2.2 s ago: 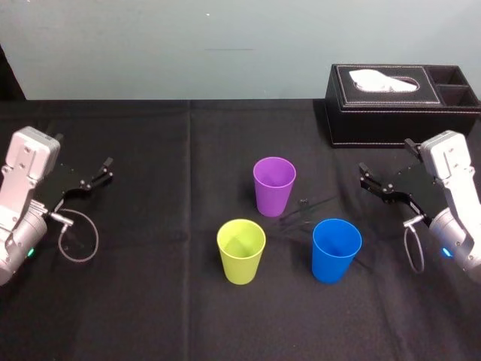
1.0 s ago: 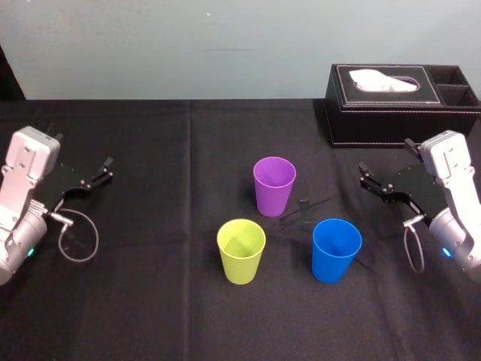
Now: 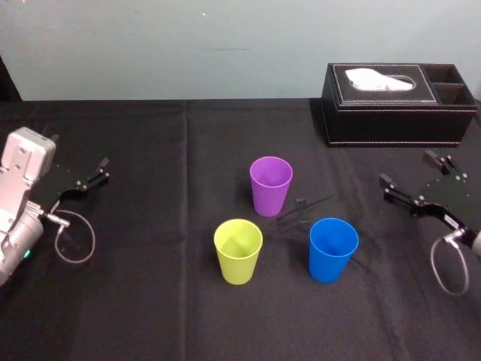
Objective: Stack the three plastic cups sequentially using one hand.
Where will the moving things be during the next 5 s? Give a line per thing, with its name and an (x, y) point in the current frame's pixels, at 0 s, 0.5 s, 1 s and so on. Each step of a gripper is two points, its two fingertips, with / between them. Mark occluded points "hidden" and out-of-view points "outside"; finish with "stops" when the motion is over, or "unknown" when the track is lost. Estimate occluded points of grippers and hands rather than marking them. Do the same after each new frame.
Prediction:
blue plastic cup: (332, 250) (332, 250) (332, 250) (333, 250) (335, 250) (335, 250) (335, 250) (335, 250) (335, 250) (338, 240) (340, 203)
robot's right gripper: (385, 178)/(426, 158) (389, 218)/(423, 190) (371, 266)/(398, 229) (355, 279)/(380, 241) (342, 280)/(367, 242) (326, 274)/(350, 236) (316, 267)/(340, 231) (319, 262)/(337, 235) (320, 262)/(337, 236) (322, 252)/(341, 226) (325, 217)/(346, 191)

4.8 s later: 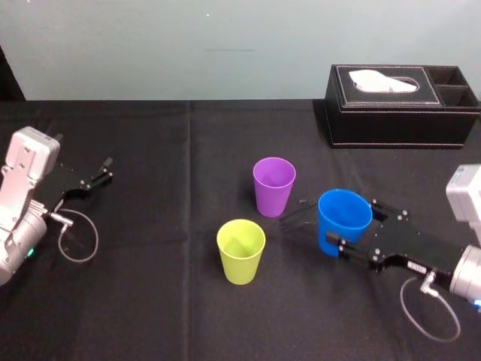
blue plastic cup: (343, 222) (335, 174) (315, 141) (298, 137) (286, 139) (282, 147) (279, 156) (278, 160) (277, 165) (275, 176) (274, 180)
robot's right gripper: (326, 233)/(346, 207) (317, 186)/(340, 160) (297, 151)/(320, 128) (280, 145)/(302, 122) (269, 149)/(291, 127) (266, 156)/(287, 134) (264, 166)/(284, 145) (264, 169)/(284, 148) (264, 169)/(284, 148) (261, 174)/(289, 144) (261, 174)/(289, 144)

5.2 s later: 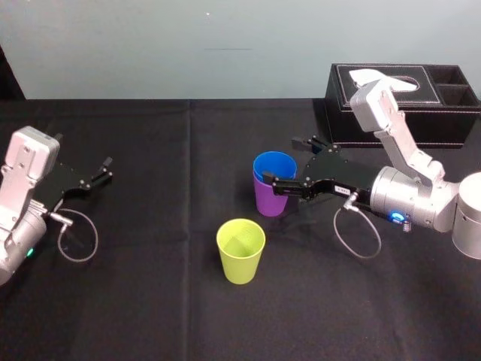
robot's right gripper: (262, 175)/(290, 145) (276, 195)/(304, 162) (282, 248)/(305, 209) (274, 278)/(295, 237) (260, 279)/(281, 238) (244, 278)/(263, 238) (230, 276)/(250, 237) (226, 273)/(246, 234) (229, 267)/(244, 239) (229, 267)/(244, 239) (232, 264)/(247, 235)

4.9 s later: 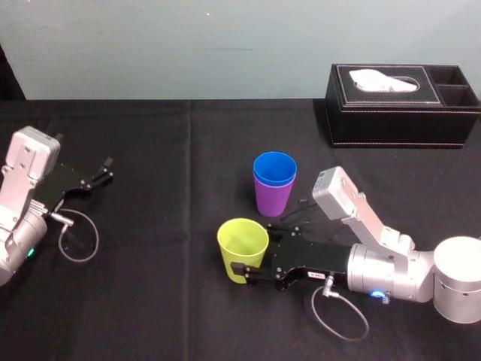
lime green plastic cup: (242, 250) (254, 227) (280, 183) (281, 163) (283, 143) (278, 142) (278, 146) (276, 150) (275, 150) (274, 155) (271, 175)
robot's right gripper: (231, 266)/(246, 237) (241, 244)/(258, 215) (265, 197)/(284, 171) (271, 165)/(291, 142) (268, 155)/(288, 133) (263, 153)/(283, 132) (265, 159)/(284, 138) (265, 162)/(284, 141) (265, 161)/(284, 141) (264, 162)/(285, 140) (262, 165)/(289, 137)

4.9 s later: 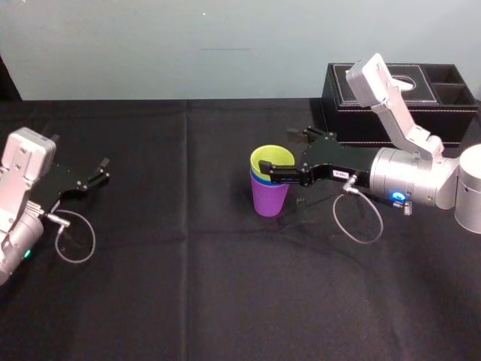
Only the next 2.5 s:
robot's right gripper: (262, 165)/(289, 137) (270, 162)/(298, 134) (322, 151)/(356, 128) (350, 166)/(386, 147) stops

